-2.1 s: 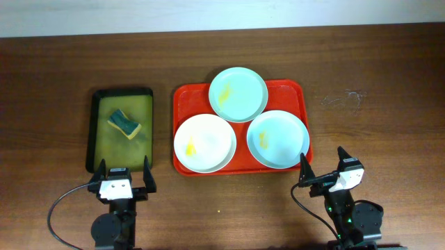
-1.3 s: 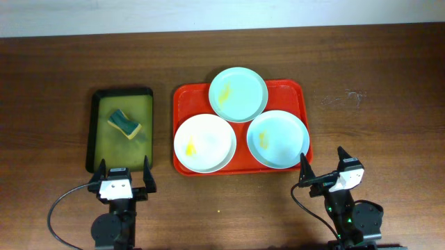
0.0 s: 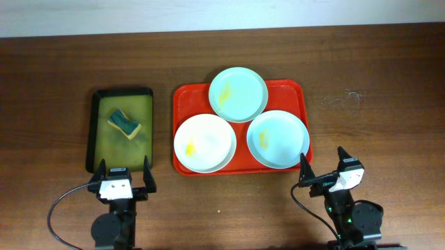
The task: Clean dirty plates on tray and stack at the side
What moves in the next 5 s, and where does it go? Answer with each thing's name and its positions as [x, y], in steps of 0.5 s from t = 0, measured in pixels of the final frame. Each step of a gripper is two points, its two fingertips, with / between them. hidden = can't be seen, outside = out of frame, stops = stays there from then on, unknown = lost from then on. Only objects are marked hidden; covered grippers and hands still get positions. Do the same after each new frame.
green and yellow sponge: [124, 124] [124, 124] [124, 124] [124, 124] [125, 124] [126, 123] [122, 118] [122, 140] [124, 113] [154, 109] [204, 143]
robot's left gripper: [105, 160]/[144, 157] [135, 153]/[175, 178] [132, 130]/[166, 129] [104, 119]/[132, 99] [115, 126]/[129, 113] [119, 128]/[126, 122] [109, 93]/[109, 93] [118, 137]/[118, 137] [126, 137]/[126, 137] [169, 111]/[169, 111] [203, 142]/[209, 141]

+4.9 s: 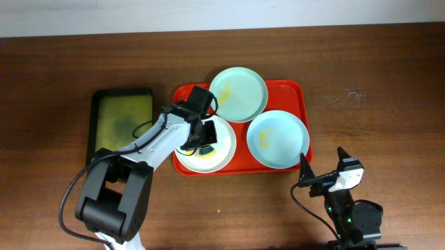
green and yellow sponge: [204, 144] [204, 142] [204, 142] [204, 142] [204, 142] [204, 142] [204, 142] [204, 143] [204, 144] [188, 149] [204, 140]
robot's left gripper: [205, 141]/[206, 141] [162, 118]/[196, 108] [123, 136]/[159, 123] [123, 139]/[159, 126] [123, 139]/[159, 126] [123, 139]/[159, 126] [139, 137]/[162, 129] [195, 142]/[206, 139] [201, 144]/[211, 142] [182, 147]/[182, 147] [203, 137]/[203, 137]
robot's right gripper: [302, 154]/[337, 147] [302, 154]/[337, 147] [304, 171]/[330, 142] [269, 110]/[280, 108] [231, 125]/[240, 124] [229, 138]/[236, 137] [233, 139]/[233, 139] stops

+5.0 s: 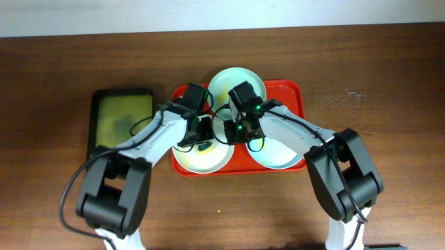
green and yellow sponge: [204, 140] [181, 142] [205, 152] [183, 135] [128, 139] [118, 140] [120, 140] [121, 140] stops
white plate: [203, 143] [202, 143] [202, 143] [202, 143] [203, 118] [214, 99] [226, 100] [281, 92] [341, 90] [338, 97] [337, 100]
robot's left gripper: [203, 137]/[203, 137] [176, 139]/[176, 139] [205, 150]/[205, 150] [175, 132]/[175, 132] [115, 134]/[115, 134] [110, 136]/[110, 136] [112, 136]/[112, 136] [112, 135]/[112, 135] [115, 135]/[115, 135] stops
robot's right gripper: [230, 138]/[230, 138] [229, 137]/[229, 137] [229, 138]/[229, 138] [229, 138]/[229, 138] [226, 91]/[227, 91] [216, 71]/[216, 71] [218, 91]/[218, 91] [321, 77]/[321, 77] [378, 106]/[378, 107] [319, 89]/[335, 92] [251, 96]/[268, 93]

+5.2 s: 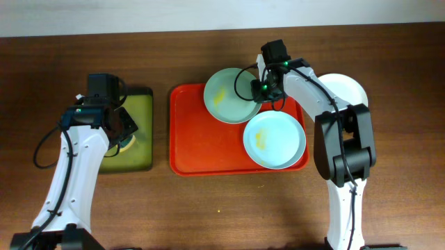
green and yellow sponge: [124, 138] [147, 129] [147, 127] [124, 135] [129, 129] [193, 124] [181, 133] [202, 126] [191, 122] [178, 119] [157, 120]
pale green plate: [233, 96] [206, 124] [203, 126] [201, 128] [201, 128] [202, 128] [199, 130] [199, 130] [200, 130] [200, 130] [202, 125]
robot's left gripper: [117, 134]/[117, 134] [142, 125]/[142, 125] [143, 123]/[143, 123] [119, 132]/[119, 132] [125, 126]/[125, 126] [193, 119]/[193, 119] [172, 129]/[172, 129] [202, 121]/[202, 121] [189, 118]/[189, 118] [175, 136]/[175, 136] [149, 113]/[149, 113]
robot's right gripper: [257, 98]/[262, 98] [232, 114]/[233, 114] [225, 121]/[231, 119] [227, 121]/[227, 121] [227, 120]/[227, 120] [229, 122]/[229, 122] [227, 122]/[227, 122] [226, 123]/[226, 123] [227, 123]/[227, 123] [228, 123]/[228, 123] [231, 123]/[231, 123]

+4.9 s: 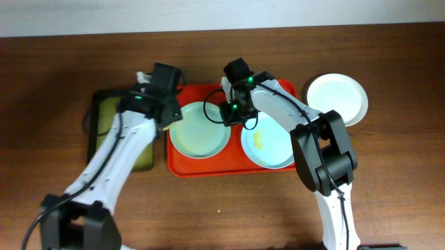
green and yellow sponge: [167, 117] [119, 131] [120, 132] stops
pale green plate: [200, 130] [213, 103] [216, 83] [224, 93] [251, 97] [334, 79] [339, 93] [337, 99] stops
robot's left gripper: [161, 112]/[161, 112] [112, 127]/[112, 127] stops
robot's right gripper: [228, 123]/[228, 123] [232, 83]/[232, 83] [208, 66]/[208, 66] [223, 71]/[223, 71] [272, 78]/[273, 78] [368, 89]/[369, 89] [374, 100]/[375, 101] [325, 90]/[341, 96] [297, 129]/[308, 130] [298, 136]/[306, 137] [295, 138]/[303, 138]

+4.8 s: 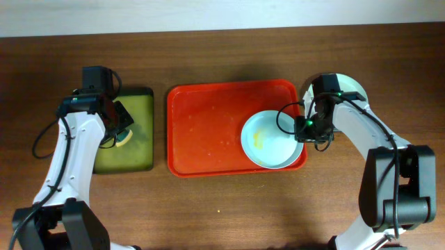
green and yellow sponge: [122, 134] [122, 134] [122, 134] [122, 134] [122, 134] [126, 133] [130, 132] [132, 131] [155, 122] [196, 124] [200, 133]
light blue plate: [272, 139] [268, 139] [265, 139] [265, 139] [263, 138] [247, 135] [231, 131] [225, 130] [225, 130] [221, 132] [215, 133]
robot's left gripper: [114, 129]/[114, 129] [114, 129]/[114, 129] [114, 129]/[114, 129] [114, 129]/[114, 129] [114, 129]/[114, 129] [116, 128]/[116, 128] [123, 129]/[123, 129] [129, 128]/[129, 128] [134, 104]/[134, 104] [206, 121]/[206, 121] [197, 129]/[197, 129]
robot's right gripper: [297, 138]/[304, 138] [290, 137]/[298, 137] [287, 138]/[295, 139] [296, 134]/[305, 135] [291, 138]/[300, 139] [276, 135]/[276, 135] [242, 128]/[243, 128] [256, 128]/[256, 128] [254, 127]/[254, 127] [245, 127]/[245, 127] [244, 127]/[244, 127]

